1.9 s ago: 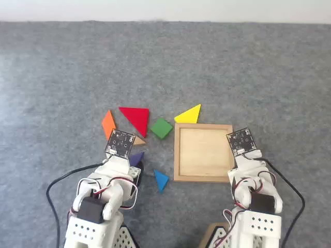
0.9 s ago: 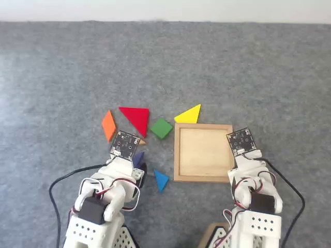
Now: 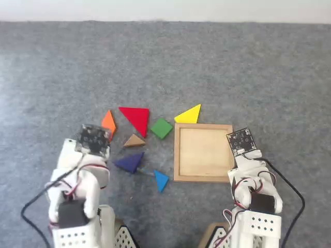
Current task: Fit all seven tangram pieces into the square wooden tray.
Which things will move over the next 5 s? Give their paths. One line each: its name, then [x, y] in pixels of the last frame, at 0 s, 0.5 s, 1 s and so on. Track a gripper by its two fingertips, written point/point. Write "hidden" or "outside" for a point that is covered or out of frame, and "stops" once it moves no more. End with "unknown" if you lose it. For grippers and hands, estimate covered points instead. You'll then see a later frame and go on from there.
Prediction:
left gripper: [100, 159]/[95, 158] [131, 111]/[120, 112] [146, 112]/[125, 114] [150, 115]/[124, 119] [155, 110]/[124, 117] [159, 104]/[125, 115] [157, 100]/[126, 115] [156, 98]/[128, 115] [154, 102]/[128, 115] [153, 104]/[128, 116] [153, 105]/[128, 116]

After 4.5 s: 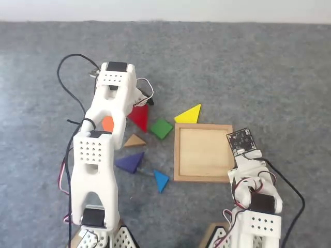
red large triangle: [137, 114] [137, 114] [136, 116] [135, 115] [135, 114] [136, 114] [136, 114] [136, 114] [138, 116] [140, 118] [142, 121]
left gripper: [153, 104]/[128, 116] [153, 105]/[128, 116] [154, 113]/[125, 115] [154, 115]/[124, 114] [154, 113]/[126, 115] [154, 105]/[126, 112] [152, 97]/[124, 109] [151, 103]/[125, 116] [155, 108]/[127, 116] [159, 113]/[129, 115] [163, 118]/[131, 115]

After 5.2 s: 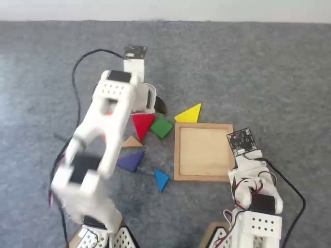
green square: [162, 127] [162, 127] [162, 127] [163, 129] [163, 130] [163, 130] [163, 130] [165, 133] stops
left gripper: [165, 114]/[130, 112] [158, 116]/[128, 116] [154, 118]/[127, 119] [156, 118]/[129, 119] [158, 119]/[130, 119] [157, 118]/[130, 119] [156, 116]/[132, 116] [163, 123]/[136, 121] [165, 123]/[136, 120] [163, 121]/[136, 118] [152, 117]/[132, 115]

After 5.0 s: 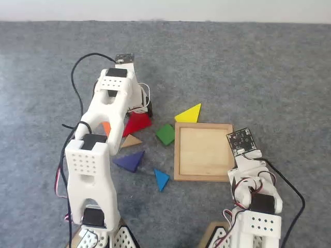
red large triangle: [138, 121] [140, 122] [140, 122] [140, 121] [140, 120] [140, 120] [141, 121] [141, 121] [141, 121] [141, 119] [149, 127]
left gripper: [151, 116]/[131, 115] [150, 117]/[131, 113] [145, 116]/[128, 113] [150, 119]/[130, 115] [154, 122]/[132, 117] [157, 125]/[132, 118] [159, 127]/[133, 119] [159, 126]/[133, 119] [159, 126]/[134, 118] [155, 120]/[135, 115] [157, 126]/[143, 121]

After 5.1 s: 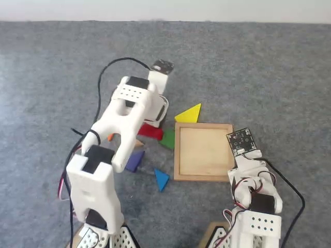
red large triangle: [151, 129] [154, 135] [154, 135] [152, 134] [150, 134] [150, 134] [150, 132] [151, 129] [150, 126] [149, 123] [143, 135]
left gripper: [157, 128]/[145, 122] [158, 136]/[142, 128] [159, 141]/[138, 130] [159, 140]/[142, 130] [158, 143]/[143, 133] [158, 145]/[142, 134] [156, 145]/[140, 131] [159, 142]/[142, 128] [166, 131]/[142, 123] [158, 119]/[143, 115] [152, 129]/[139, 125]

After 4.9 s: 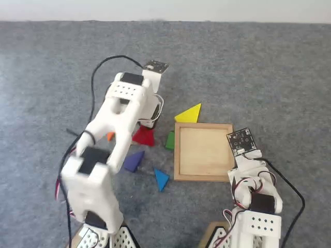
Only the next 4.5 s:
red large triangle: [143, 134] [144, 138] [144, 138] [147, 141] [149, 149] [150, 154] [150, 154] [147, 151] stops
purple triangle: [131, 161] [131, 161] [131, 161] [131, 161] [130, 161] hidden [128, 159] [125, 158] stops
left gripper: [153, 128]/[140, 124] [151, 135]/[134, 129] [156, 147]/[138, 133] [153, 144]/[142, 134] [159, 155]/[146, 142] [158, 162]/[145, 145] [155, 161]/[142, 144] [152, 159]/[142, 141] [155, 159]/[145, 144] [152, 158]/[141, 142]

